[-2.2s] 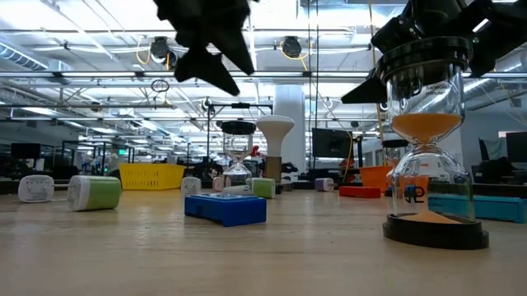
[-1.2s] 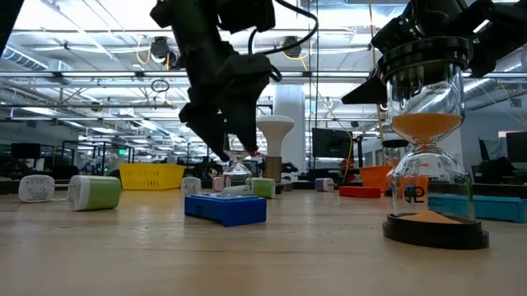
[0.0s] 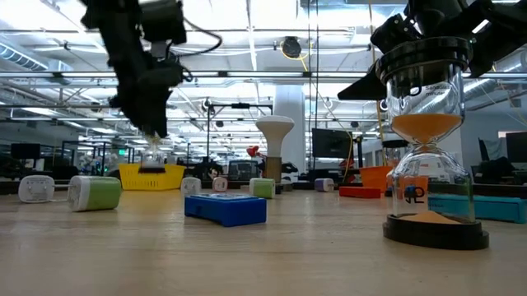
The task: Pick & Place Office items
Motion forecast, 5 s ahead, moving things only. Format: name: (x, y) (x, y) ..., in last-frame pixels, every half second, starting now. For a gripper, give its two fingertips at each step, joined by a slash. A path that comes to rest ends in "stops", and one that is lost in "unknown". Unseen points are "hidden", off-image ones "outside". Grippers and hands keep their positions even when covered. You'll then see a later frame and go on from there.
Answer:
small clear hourglass with black caps: (152, 141) (145, 156) (148, 164) (156, 167) (157, 167) (157, 167) (156, 162) (156, 134) (155, 155) (154, 166) (154, 168)
robot's left gripper: (156, 142)/(166, 139) (148, 157)/(156, 155) (147, 163)/(156, 162) (140, 171)/(152, 170) (154, 149)/(168, 146) (153, 156)/(166, 155) (159, 149)/(168, 149) (158, 119)/(170, 119) (152, 151)/(165, 152) (149, 160)/(162, 162) (148, 152)/(166, 155)
robot's right gripper: (337, 95)/(337, 95) (332, 83)/(332, 83) stops

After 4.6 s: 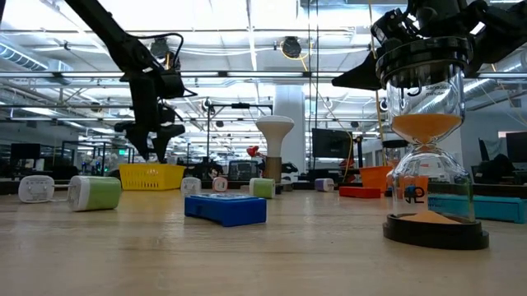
green and white wall charger: (262, 187) (262, 187) (262, 187) (262, 187) (262, 187) (262, 187) (262, 187) (262, 187) (261, 185) (239, 170) (208, 168)
robot's left gripper: (148, 160)/(163, 163) (147, 146)/(166, 148) (144, 101)/(155, 100) (181, 104)/(182, 104) (199, 92)/(199, 91) (221, 115)/(221, 114) (246, 155)/(247, 155) (252, 170)/(254, 175) (264, 192)/(263, 198) (231, 172)/(228, 173) (205, 165)/(199, 166)
robot's right gripper: (332, 82)/(332, 82) (332, 82)/(332, 82) (331, 79)/(331, 79) (332, 84)/(332, 84) (332, 85)/(332, 85) (336, 87)/(336, 88) (317, 113)/(317, 113) stops

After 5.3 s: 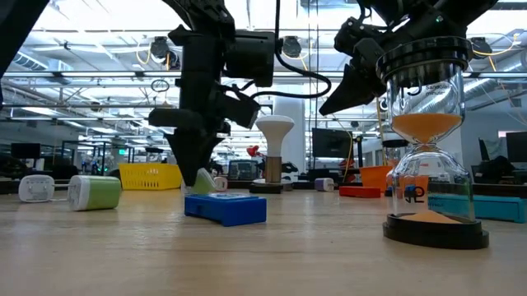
green and white wall charger: (202, 183) (197, 186) (192, 188) (184, 187) (184, 187) (190, 187) (191, 187) (194, 187) (196, 187) (193, 179) (186, 158)
robot's left gripper: (192, 185)/(184, 188) (187, 185)/(177, 189) (184, 181)/(177, 184) (156, 155)/(153, 156) (147, 185)/(144, 187) (176, 187)/(169, 193) (179, 186)/(177, 187) (179, 196)/(177, 199) (183, 195)/(179, 199) (181, 198)/(181, 198) (168, 157)/(167, 157)

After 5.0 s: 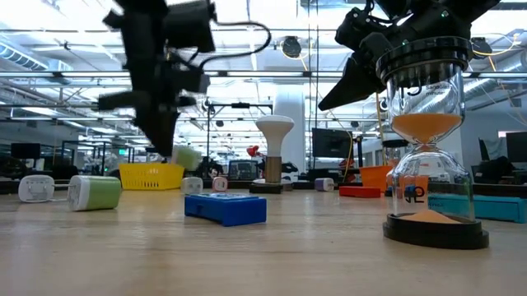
green and white wall charger: (186, 158) (172, 169) (160, 172) (147, 182) (149, 185) (151, 185) (151, 185) (151, 185) (158, 180) (193, 156) (247, 153)
robot's left gripper: (168, 157)/(167, 157) (145, 159)/(145, 159) (136, 155)/(136, 155) (125, 165)/(125, 165) (136, 163)/(124, 165) (144, 124)/(133, 130) (139, 144)/(150, 140) (150, 166)/(167, 167) (145, 185)/(156, 188) (181, 165)/(187, 164) (256, 160)/(260, 158)
robot's right gripper: (318, 108)/(318, 108) (321, 107)/(321, 107) (325, 102)/(325, 102) (324, 101)/(324, 101) (324, 102)/(324, 102) (324, 102)/(324, 102) (321, 98)/(321, 98) stops

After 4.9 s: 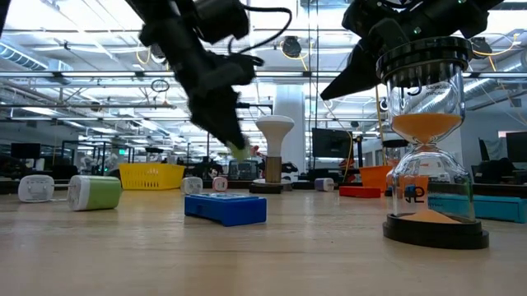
green and white wall charger: (239, 148) (280, 174) (290, 187) (296, 187) (296, 187) (296, 187) (296, 187) (296, 187) (296, 187) (296, 187) (304, 147)
robot's left gripper: (242, 152)/(246, 150) (296, 177)/(298, 178) (287, 188)/(290, 189) (263, 152)/(263, 153) (247, 125)/(247, 123) (224, 113)/(224, 113) (221, 117)/(221, 117) stops
robot's right gripper: (321, 97)/(321, 97) (321, 97)/(321, 97) (322, 98)/(322, 98) (322, 99)/(322, 99) (310, 85)/(310, 85) (311, 115)/(311, 116) (296, 145)/(297, 146) (292, 172)/(291, 170) (296, 179)/(294, 178) (292, 185)/(291, 185) (290, 155)/(292, 157)

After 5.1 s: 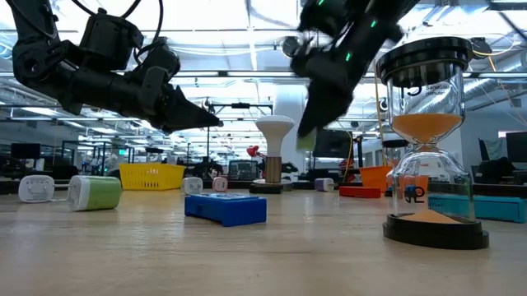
green and white wall charger: (306, 137) (375, 131) (377, 162) (377, 171) hidden hidden hidden hidden hidden hidden hidden
robot's right gripper: (300, 133)/(304, 136) (368, 132)/(376, 133) (372, 162)/(381, 163) (371, 166)/(381, 167) (370, 170)/(380, 171) (369, 177)/(379, 177) (367, 174)/(380, 175) (400, 140)/(407, 139) (449, 113)/(449, 113) (495, 124)/(494, 125) (477, 138)/(474, 147)

